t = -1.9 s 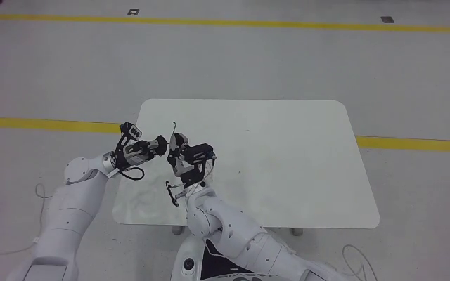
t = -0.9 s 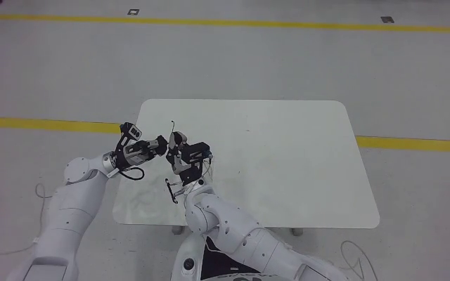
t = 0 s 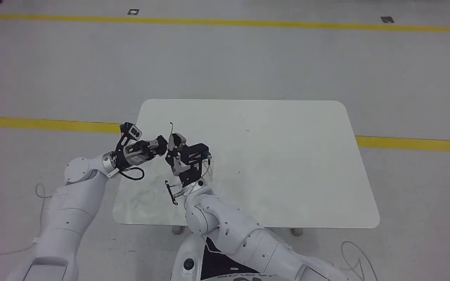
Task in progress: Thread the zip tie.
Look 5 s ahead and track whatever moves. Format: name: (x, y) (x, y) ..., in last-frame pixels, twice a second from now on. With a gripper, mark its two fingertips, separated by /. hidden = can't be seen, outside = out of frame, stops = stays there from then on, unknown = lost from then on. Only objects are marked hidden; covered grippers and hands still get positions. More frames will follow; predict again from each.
robot's right gripper: (171, 134)/(171, 134) (171, 134)/(171, 134) (171, 135)/(172, 134) (171, 134)/(172, 134) (172, 133)/(172, 133) (172, 134)/(172, 134) (171, 135)/(172, 135) (171, 137)/(171, 137) (171, 137)/(171, 137) (170, 138)/(174, 137) (151, 149)/(191, 137)

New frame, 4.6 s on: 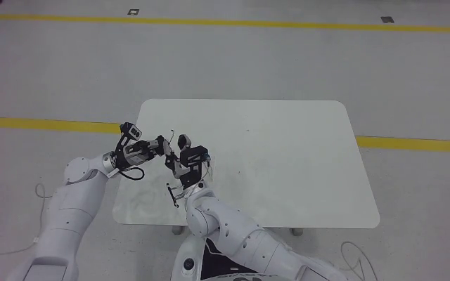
black zip tie: (169, 141) (166, 137) (162, 133) (159, 130) (162, 128) stops
small black zip tie head: (168, 143) (165, 142) (161, 140) (159, 138) (162, 139) stops
robot's left gripper: (166, 141)/(166, 141) (166, 141)/(166, 141) (162, 138)/(162, 138) (157, 136)/(156, 136) (161, 138)/(161, 138) stops
robot's right gripper: (164, 140)/(180, 136) (151, 150)/(192, 138) (154, 153)/(197, 135) (155, 162)/(195, 136) (158, 159)/(198, 133) (161, 157)/(200, 130) (163, 154)/(198, 128) (163, 143)/(174, 134) (163, 142)/(170, 136) (162, 142)/(168, 136) (165, 139)/(165, 138)

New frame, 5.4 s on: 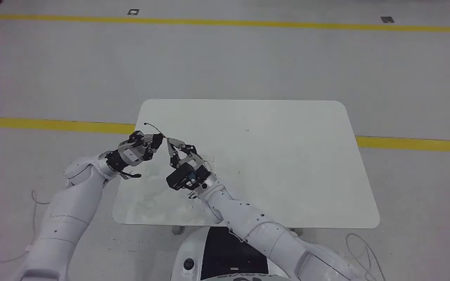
black zip tie: (157, 130) (162, 134) (167, 136) (170, 136) (174, 136) (175, 136) (176, 136) (179, 135) (167, 146) (164, 149) (166, 152)
robot's right gripper: (168, 138)/(168, 137) (175, 136)/(175, 136) (181, 135)/(181, 135) (185, 135)/(185, 134) (187, 134)/(187, 134) (189, 134)/(189, 134) (190, 134)/(191, 134) (192, 133)/(192, 133) (195, 134)/(195, 134) (182, 145)/(210, 129) (190, 148)/(226, 127)

